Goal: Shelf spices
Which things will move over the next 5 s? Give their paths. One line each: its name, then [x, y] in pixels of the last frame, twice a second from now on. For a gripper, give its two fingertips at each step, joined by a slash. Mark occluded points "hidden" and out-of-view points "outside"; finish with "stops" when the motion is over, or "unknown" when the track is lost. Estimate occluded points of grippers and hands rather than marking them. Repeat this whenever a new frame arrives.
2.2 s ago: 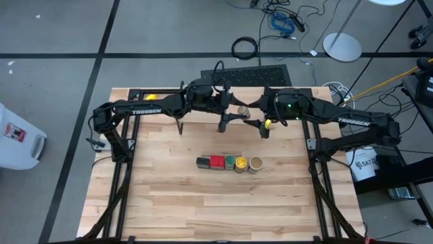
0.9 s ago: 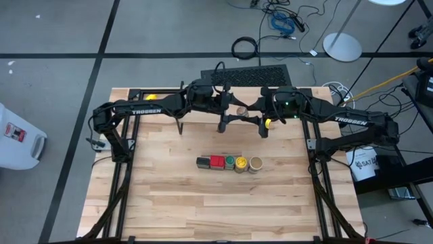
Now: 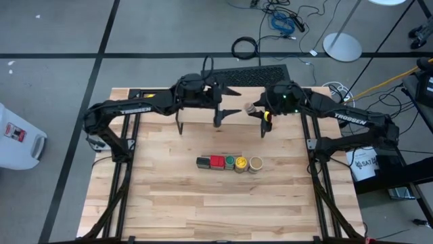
small clear spice shaker: [250, 108] [253, 100] [253, 100] [256, 100] [260, 101] stops
robot's left gripper: [241, 95]/[241, 111] [231, 121]/[228, 136] [231, 127]/[227, 143] [230, 129]/[226, 144] [230, 129]/[226, 144] [230, 129]/[226, 144] [230, 129]/[226, 144] [230, 129]/[226, 144] [216, 141]/[213, 155] [205, 151]/[204, 165] [203, 155]/[202, 169]
robot's right gripper: [249, 113]/[251, 106] [252, 105]/[253, 98] [253, 105]/[254, 99] [254, 106]/[256, 101] [257, 106]/[258, 100] [260, 107]/[262, 99] [261, 106]/[263, 98] [266, 104]/[268, 96] [271, 121]/[273, 113] [262, 138]/[261, 128] [256, 145]/[255, 134]

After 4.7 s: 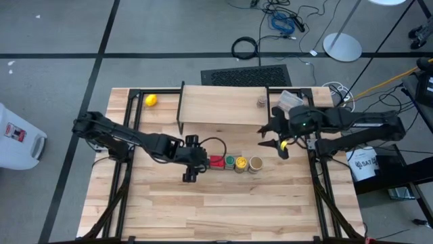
black-lidded spice container: [204, 163] [204, 163] [204, 163] [204, 163] [204, 163] [203, 162] [201, 162] [200, 162] [206, 158] [211, 152] [213, 149]
robot's left gripper: [203, 154]/[202, 168] [203, 154]/[203, 167] [203, 154]/[202, 167] [204, 156]/[203, 169] [204, 157]/[203, 165] [204, 159]/[203, 166] [204, 160]/[203, 167] [201, 157]/[201, 164] [207, 151]/[207, 159] [209, 146]/[210, 154] [210, 142]/[211, 149]
robot's right gripper: [259, 143]/[258, 133] [255, 145]/[254, 134] [255, 145]/[254, 134] [255, 145]/[254, 134] [255, 145]/[254, 134] [256, 145]/[254, 134] [256, 145]/[254, 134] [255, 145]/[254, 134] [240, 140]/[240, 129] [226, 146]/[226, 135] [223, 151]/[222, 134]

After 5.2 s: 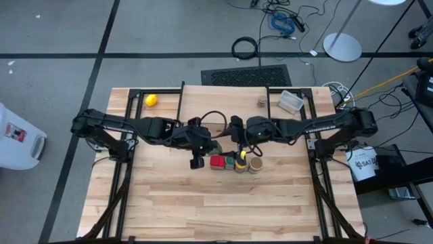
black-lidded spice container: [214, 148] [216, 146] [216, 146] [219, 137] [223, 127] [227, 118] [234, 110] [241, 101] [246, 96] [247, 97] [249, 98]
robot's left gripper: [211, 141]/[212, 149] [212, 139]/[213, 146] [212, 139]/[213, 147] [214, 139]/[215, 150] [213, 123]/[216, 139] [205, 112]/[210, 128] [206, 118]/[210, 134] stops
robot's right gripper: [219, 153]/[218, 137] [215, 154]/[214, 138] [214, 149]/[214, 140] [214, 146]/[214, 140] [218, 140]/[218, 134] [233, 110]/[234, 105] [242, 94]/[242, 90] [243, 97]/[243, 93] [245, 97]/[246, 93] [248, 99]/[248, 95] [250, 99]/[251, 93]

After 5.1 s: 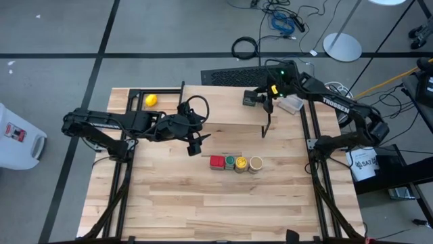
red-lidded spice container: [217, 163] [217, 163] [217, 163] [217, 163] [217, 163] [217, 163] [217, 163] [217, 163] [213, 162] [211, 155] [209, 148]
robot's left gripper: [206, 118]/[210, 134] [206, 118]/[210, 134] [204, 144]/[204, 158] [210, 152]/[209, 169] [215, 153]/[214, 170] [217, 154]/[216, 170] [217, 156]/[217, 169] [217, 157]/[217, 168] [212, 156]/[212, 166] [208, 142]/[208, 153] [206, 139]/[207, 150]
robot's right gripper: [251, 99]/[252, 93] [258, 97]/[260, 90] [261, 132]/[260, 124] [249, 148]/[248, 140] [247, 148]/[245, 140] [246, 148]/[245, 140] [246, 148]/[245, 140] [246, 148]/[245, 140] [242, 147]/[241, 139] [223, 147]/[223, 136] [215, 154]/[214, 137]

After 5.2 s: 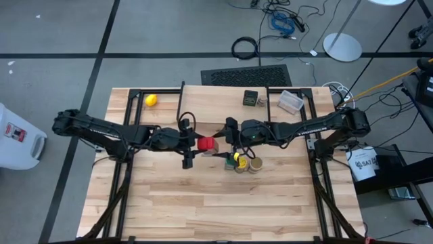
red-lidded spice container: [208, 146] [208, 145] [208, 145] [209, 145] [214, 140] [221, 122] [229, 101] [230, 94] [229, 94] [226, 95] [223, 97]
robot's left gripper: [206, 138]/[207, 150] [207, 137]/[208, 149] [206, 137]/[207, 149] [206, 136]/[208, 152] [199, 129]/[202, 146] [196, 130]/[199, 147] [196, 130]/[199, 147] [196, 130]/[199, 147] [196, 130]/[199, 147] [196, 104]/[203, 121] [207, 96]/[211, 112]
robot's right gripper: [213, 154]/[212, 137] [210, 152]/[209, 138] [209, 149]/[209, 140] [210, 148]/[210, 139] [213, 146]/[213, 136] [222, 114]/[224, 105] [231, 95]/[232, 87] [230, 98]/[231, 90] [229, 99]/[230, 91] [227, 96]/[227, 87] [225, 99]/[224, 90]

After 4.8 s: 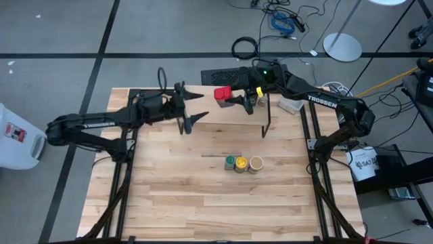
red-lidded spice container: [224, 97] [223, 96] [222, 98] [221, 98] [221, 98] [222, 100] [222, 101] [222, 107] [223, 111] stops
robot's left gripper: [204, 96]/[208, 112] [214, 98]/[217, 114] [217, 96]/[221, 111] [217, 97]/[221, 110] [218, 99]/[221, 110] [218, 100]/[221, 111] [218, 101]/[220, 112] [217, 106]/[219, 117] [217, 111]/[218, 121] stops
robot's right gripper: [226, 100]/[225, 91] [224, 99]/[223, 90] [223, 102]/[221, 93] [223, 102]/[221, 93] [223, 102]/[221, 93] [223, 104]/[222, 94] [225, 104]/[224, 93] [228, 112]/[226, 99] [226, 115]/[224, 101] [225, 114]/[223, 104] [225, 114]/[223, 105]

